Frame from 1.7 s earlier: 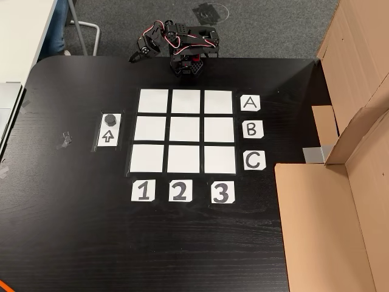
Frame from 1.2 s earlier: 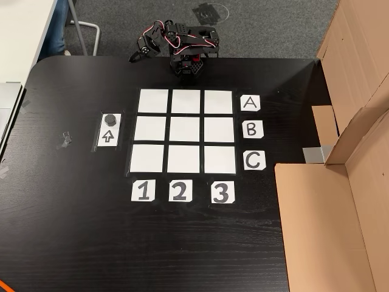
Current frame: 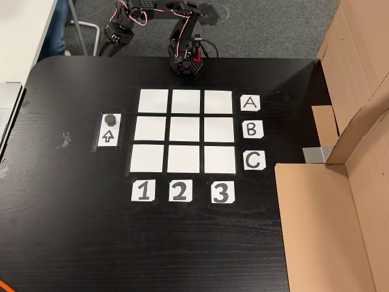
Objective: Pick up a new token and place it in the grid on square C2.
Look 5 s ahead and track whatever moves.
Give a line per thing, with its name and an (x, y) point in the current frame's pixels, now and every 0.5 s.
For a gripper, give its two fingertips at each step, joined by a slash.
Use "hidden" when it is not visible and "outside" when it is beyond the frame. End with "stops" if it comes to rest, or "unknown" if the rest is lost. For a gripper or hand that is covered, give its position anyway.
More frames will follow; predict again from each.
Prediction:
gripper: (107, 57)/(100, 57) (109, 63)/(84, 65) (112, 72)/(86, 80) (110, 82)/(84, 93) (107, 94)/(83, 107) (114, 103)/(93, 120) (115, 108)/(94, 125) (116, 111)/(95, 128) (115, 112)/(94, 129) (115, 115)/(107, 120) (114, 115)/(108, 120)

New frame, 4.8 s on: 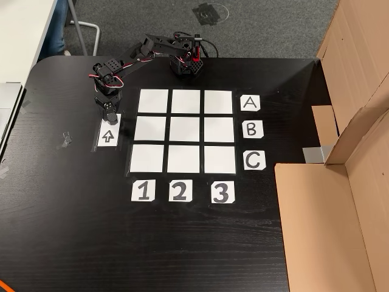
dark gray round token: (112, 119) (108, 116) (107, 107) (119, 106) (133, 109) (145, 118) (156, 127) (168, 139) (175, 147) (181, 151) (182, 151)
gripper: (114, 115)/(108, 120) (111, 112)/(104, 116) (109, 104)/(102, 108) (120, 102)/(114, 106) (133, 105)/(128, 110) (145, 114)/(141, 119) (156, 123)/(153, 129) (167, 134)/(165, 141) (175, 144)/(173, 150) (181, 146)/(180, 153) (181, 147)/(180, 154)

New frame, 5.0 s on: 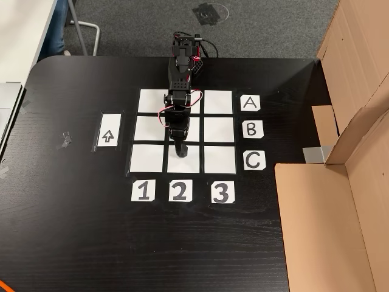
gripper: (181, 147)/(180, 154) (181, 146)/(178, 162) (168, 133)/(161, 148) (140, 96)/(125, 101) (109, 52)/(89, 40) (104, 30)/(93, 20) (121, 36)/(117, 32) (131, 48)/(131, 48) (127, 56)/(127, 56) (126, 62)/(126, 62) (126, 62)/(126, 62)

